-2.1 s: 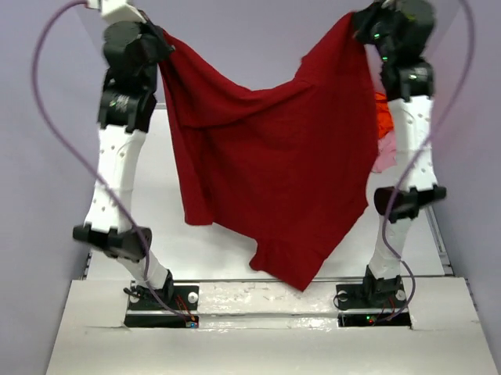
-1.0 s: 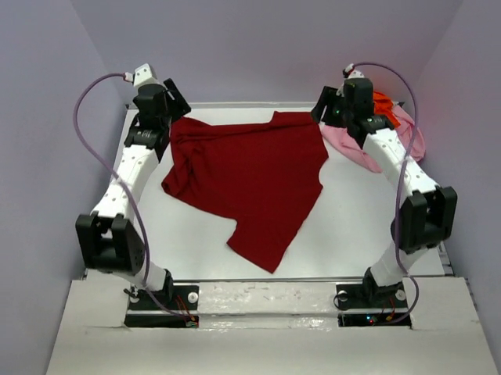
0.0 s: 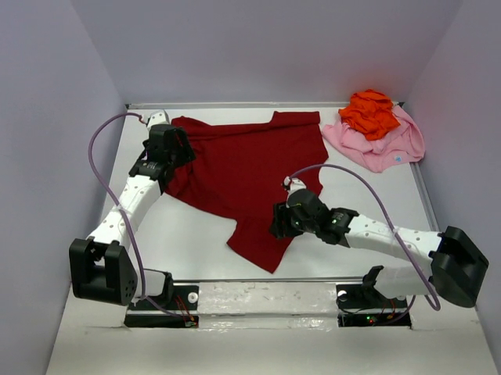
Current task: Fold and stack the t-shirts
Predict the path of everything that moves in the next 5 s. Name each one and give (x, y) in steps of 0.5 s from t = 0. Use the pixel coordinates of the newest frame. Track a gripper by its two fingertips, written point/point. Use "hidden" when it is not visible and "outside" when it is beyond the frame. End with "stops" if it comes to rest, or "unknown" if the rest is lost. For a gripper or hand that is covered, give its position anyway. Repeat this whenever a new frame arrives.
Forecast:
left gripper: (180, 165)/(196, 159) (180, 165)/(196, 159) (180, 165)/(196, 159) (180, 165)/(196, 159) (181, 165)/(196, 159) (182, 166)/(198, 159) (183, 166)/(199, 159) (183, 166)/(199, 159) (184, 166)/(199, 159) (185, 167)/(201, 161) (186, 174)/(202, 168)
right gripper: (272, 230)/(285, 237) (276, 236)/(288, 243) (274, 263)/(284, 269) (261, 271)/(269, 278) (263, 272)/(271, 278) (260, 274)/(267, 280) (255, 276)/(261, 282) (253, 276)/(257, 281) (255, 275)/(258, 279) (258, 274)/(261, 277) (267, 269)/(270, 273)

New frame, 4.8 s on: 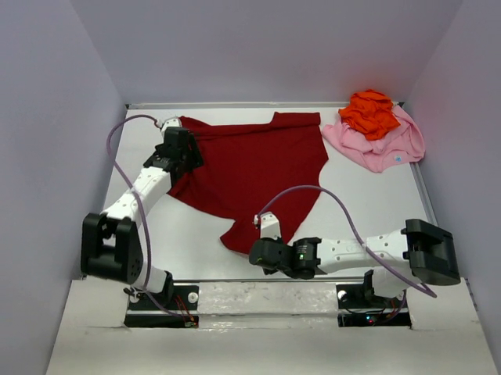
dark red t-shirt: (250, 174) (252, 174) (252, 173) (252, 173) (253, 173) (257, 172) (259, 170) (247, 171) (251, 172) (272, 170) (260, 183)
left gripper: (187, 170)/(203, 164) (183, 182)/(201, 176) (182, 188)/(198, 184) (184, 191)/(196, 187) (186, 191)/(191, 189) (173, 172)/(176, 171) (152, 150)/(155, 150) (123, 135)/(126, 136) (112, 118)/(116, 119) (138, 107)/(142, 108) (162, 124)/(165, 123)
right gripper: (264, 270)/(266, 273) (274, 268)/(276, 271) (278, 266)/(280, 270) (279, 266)/(281, 269) (281, 264)/(284, 267) (293, 241)/(295, 244) (315, 206)/(317, 209) (357, 154)/(358, 158) (406, 88)/(405, 92) (375, 68)/(374, 71) (314, 104)/(315, 107)

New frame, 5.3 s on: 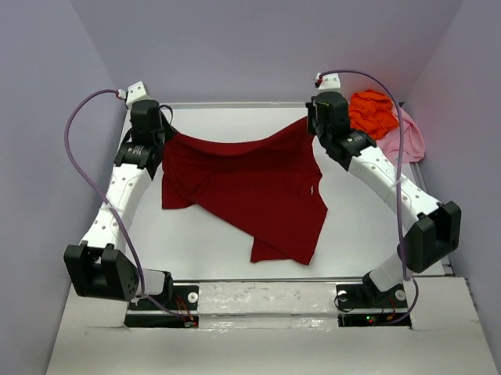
dark red t-shirt: (254, 186) (249, 186) (251, 177) (253, 178) (253, 187) (260, 185) (270, 182) (281, 180) stops
left gripper: (173, 134)/(176, 131) (126, 127)/(130, 128) (139, 88)/(143, 90) (172, 101)/(176, 100) (179, 132)/(184, 128) (177, 128)/(185, 123) (174, 126)/(185, 119) (171, 124)/(185, 115) stops
right gripper: (308, 116)/(309, 120) (371, 109)/(370, 113) (362, 63)/(362, 67) (317, 84)/(318, 87) (308, 115)/(311, 118) (311, 109)/(317, 112) (313, 109)/(324, 112) (315, 109)/(331, 112) (280, 129)/(295, 132) (235, 154)/(249, 156) (190, 179)/(204, 180)

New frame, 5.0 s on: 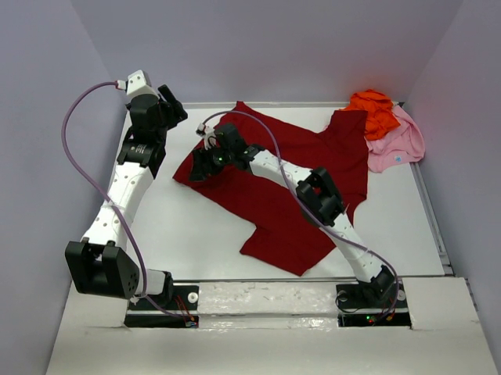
dark red t-shirt: (283, 180) (281, 186) (280, 193) (278, 198) stops
right gripper: (190, 179)/(204, 180) (197, 201)/(207, 202) (203, 223)/(210, 225) (203, 234)/(210, 236) (191, 228)/(204, 230) (187, 229)/(199, 231) (188, 228)/(196, 231) (189, 226)/(194, 227) (187, 220)/(192, 221) (178, 212)/(190, 215) (181, 218)/(191, 219)

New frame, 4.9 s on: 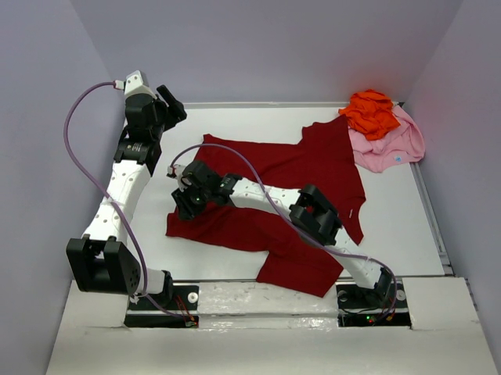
left gripper: (172, 126)/(187, 116) (173, 126)/(188, 116) (173, 126)/(188, 116) (159, 126)/(173, 116) stops
right gripper: (180, 218)/(191, 220) (182, 216)/(189, 218) (183, 216)/(188, 216) (179, 200)/(184, 202) (178, 184)/(183, 187) (192, 188)/(198, 190) (203, 193)/(209, 194) (195, 199)/(208, 200) (189, 199)/(201, 200) (188, 204)/(198, 205) (187, 209)/(194, 211)

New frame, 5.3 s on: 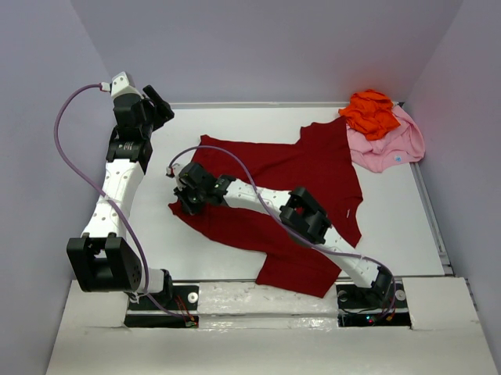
dark red t-shirt: (280, 201) (280, 201) (278, 203) (274, 205) (270, 211) stops
left gripper: (160, 126)/(175, 116) (160, 126)/(175, 116) (161, 126)/(175, 116) (161, 126)/(175, 116) (161, 126)/(175, 116) (170, 139)/(187, 129) (185, 154)/(203, 146) (197, 158)/(213, 154) (194, 159)/(211, 153) (190, 159)/(207, 153) (188, 160)/(205, 153)
right gripper: (186, 213)/(192, 215) (188, 214)/(193, 217) (187, 225)/(192, 227) (183, 241)/(189, 243) (183, 258)/(196, 262) (231, 180)/(246, 177) (237, 189)/(252, 187) (239, 188)/(254, 185) (245, 193)/(260, 190) (248, 194)/(263, 190) (250, 193)/(265, 190)

